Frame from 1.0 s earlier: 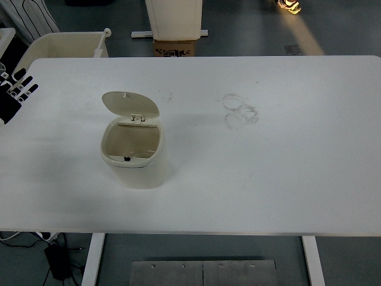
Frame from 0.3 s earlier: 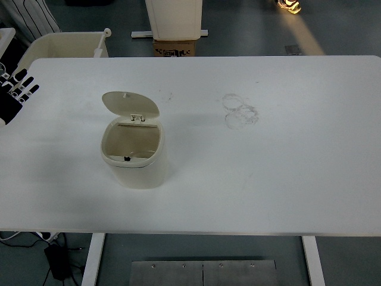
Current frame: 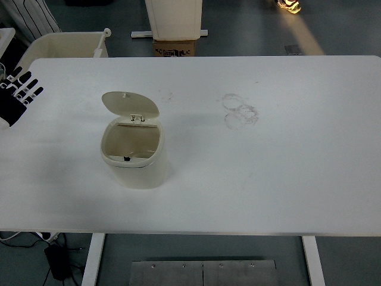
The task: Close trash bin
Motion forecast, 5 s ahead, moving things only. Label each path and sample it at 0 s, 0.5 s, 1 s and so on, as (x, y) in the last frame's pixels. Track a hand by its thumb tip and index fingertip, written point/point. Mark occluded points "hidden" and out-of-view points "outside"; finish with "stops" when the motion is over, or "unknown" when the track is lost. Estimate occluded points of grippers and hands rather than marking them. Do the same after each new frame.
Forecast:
cream trash bin lid: (130, 105) (130, 105) (130, 105) (130, 105) (130, 105) (130, 105) (131, 106) (132, 112) (131, 122) (132, 132) (132, 137)
black and white robot hand: (23, 104)/(43, 88) (25, 105)/(45, 89) (27, 106)/(46, 90) (22, 80)/(40, 65) (48, 39)/(65, 23) (107, 43)/(113, 30) (137, 79)/(138, 68) (136, 114)/(136, 100) (124, 135)/(128, 117) (119, 155)/(127, 133) (116, 169)/(127, 145)

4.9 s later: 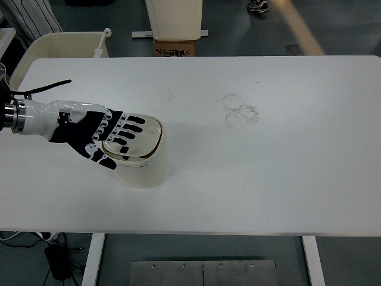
black and white robot hand: (115, 167)/(126, 143) (117, 172)/(127, 148) (117, 175)/(128, 152) (117, 178)/(128, 154) (117, 178)/(128, 154) (122, 158)/(134, 132) (127, 84)/(133, 65) outside outside outside outside

